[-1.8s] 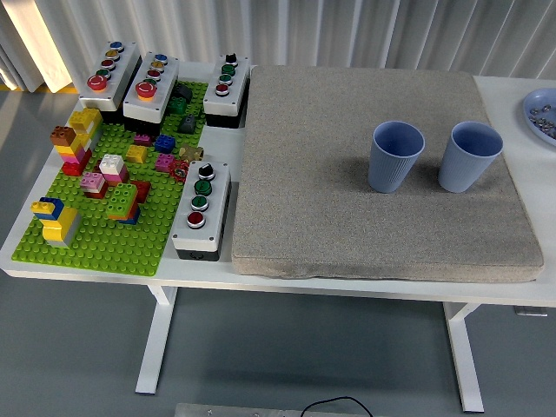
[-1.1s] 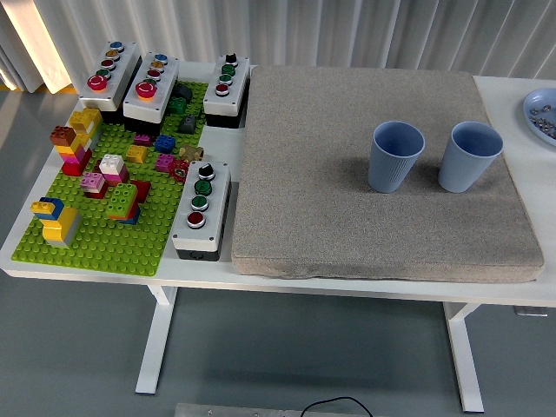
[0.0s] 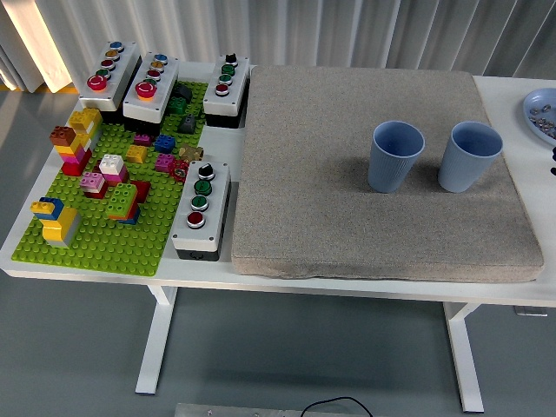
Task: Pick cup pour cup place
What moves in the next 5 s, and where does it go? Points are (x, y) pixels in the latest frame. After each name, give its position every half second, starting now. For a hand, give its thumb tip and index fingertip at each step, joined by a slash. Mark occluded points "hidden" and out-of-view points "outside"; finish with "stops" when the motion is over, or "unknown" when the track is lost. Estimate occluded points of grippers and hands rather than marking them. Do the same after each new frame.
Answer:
black and white robot hand: (551, 170)/(553, 149) (513, 189)/(535, 159) (500, 196)/(529, 157) (491, 194)/(522, 153) (480, 182)/(511, 141) (471, 177)/(503, 135) (465, 174)/(497, 132) (466, 173)/(498, 132) (471, 172)/(502, 138) (473, 168)/(499, 157) (473, 164)/(496, 157)

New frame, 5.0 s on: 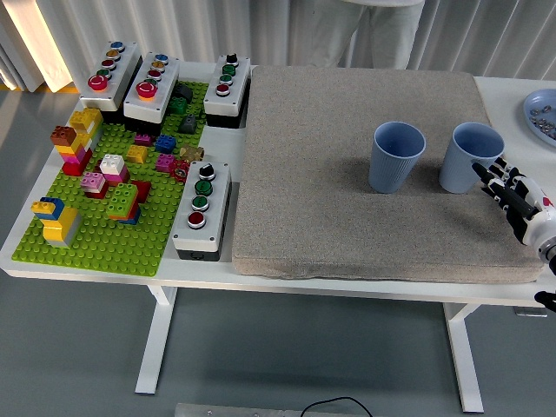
black and white robot hand: (473, 164)/(496, 157) (467, 158)/(499, 152) (465, 157)/(498, 152) (460, 157)/(497, 152) (456, 156)/(494, 151) (454, 154)/(492, 149) (450, 160)/(491, 147) (445, 169)/(490, 146) (445, 168)/(489, 145) (448, 164)/(488, 144) (448, 162)/(487, 142)
human hand on the left: outside outside outside (319, 25)/(310, 34) (318, 9)/(321, 24) (342, 7)/(350, 18) (318, 12)/(329, 26) (262, 26)/(270, 42) (266, 31)/(270, 36) (275, 26)/(276, 31) (287, 23)/(283, 26)
human hand on the right: outside outside (453, 44)/(472, 61) (427, 69)/(447, 87) (420, 68)/(446, 87) (430, 48)/(441, 56) (435, 36)/(439, 38) outside outside outside outside

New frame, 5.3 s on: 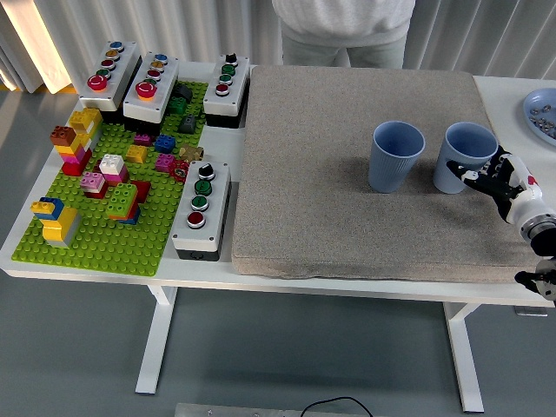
smooth blue plastic cup: (465, 157) (465, 154) (463, 145) (464, 129) (449, 113) (444, 107) (440, 106) (444, 107) (444, 109) (439, 108) (435, 105)
black and white robot hand: (447, 162)/(486, 142) (446, 160)/(486, 136) (443, 154)/(485, 126) (444, 144)/(489, 109) (432, 139)/(471, 91) (427, 134)/(461, 82) (424, 135)/(451, 78) (428, 137)/(450, 78) (429, 139)/(446, 80) (424, 138)/(437, 78) (422, 136)/(432, 76)

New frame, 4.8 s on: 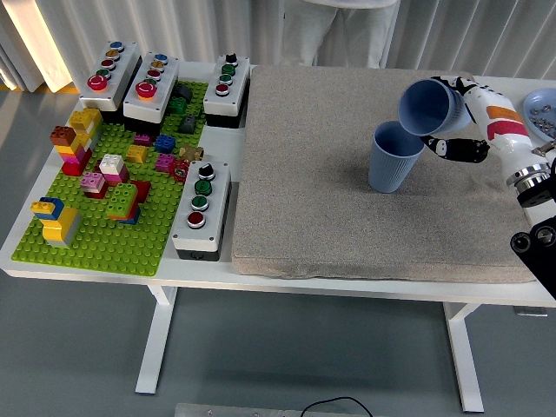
black and white robot hand: (420, 137)/(432, 77) (424, 133)/(433, 73) (425, 131)/(432, 72) (423, 132)/(428, 72) (424, 132)/(427, 72) (426, 133)/(430, 74) (424, 131)/(428, 72) (421, 131)/(423, 71) (423, 130)/(423, 70) (425, 130)/(423, 69) (428, 129)/(424, 68)

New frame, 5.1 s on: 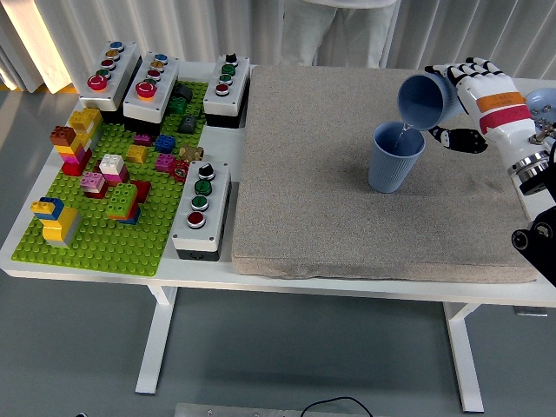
smooth blue plastic cup: (433, 100) (432, 101) (432, 103) (434, 103) (435, 101) (434, 102) (434, 103) (448, 97) (473, 96) (460, 120) (463, 120)
black and white robot hand: (428, 129)/(425, 68) (429, 129)/(424, 68) (430, 130)/(423, 71) (432, 130)/(426, 71) (433, 128)/(426, 70) (432, 129)/(426, 71) (431, 130)/(426, 72) (436, 125)/(447, 66) (453, 116)/(496, 75) (450, 120)/(491, 113) (455, 120)/(495, 116)
human hand on the left: outside outside outside outside outside outside outside outside outside (323, 21)/(313, 30) (424, 20)/(411, 36)

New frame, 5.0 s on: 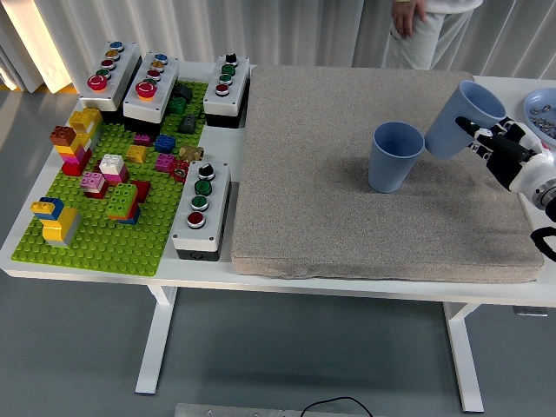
smooth blue plastic cup: (463, 120) (463, 123) (464, 154) (465, 157) (465, 159) (468, 155) stops
black and white robot hand: (455, 120)/(495, 116) (449, 129)/(492, 111) (445, 161)/(486, 136) (445, 166)/(487, 139) (444, 169)/(486, 142) (448, 166)/(491, 138) (448, 168)/(491, 140) (449, 170)/(493, 143) (448, 177)/(495, 150) (444, 184)/(494, 154) (449, 182)/(501, 150)
human hand on the left: (424, 20)/(411, 36) (528, 51)/(512, 64) (537, 74)/(511, 87) (516, 148)/(497, 150) (478, 91)/(460, 107) (490, 65)/(474, 82) outside (494, 23)/(488, 29) (488, 17)/(480, 23) (476, 17)/(469, 22) (467, 13)/(460, 18)

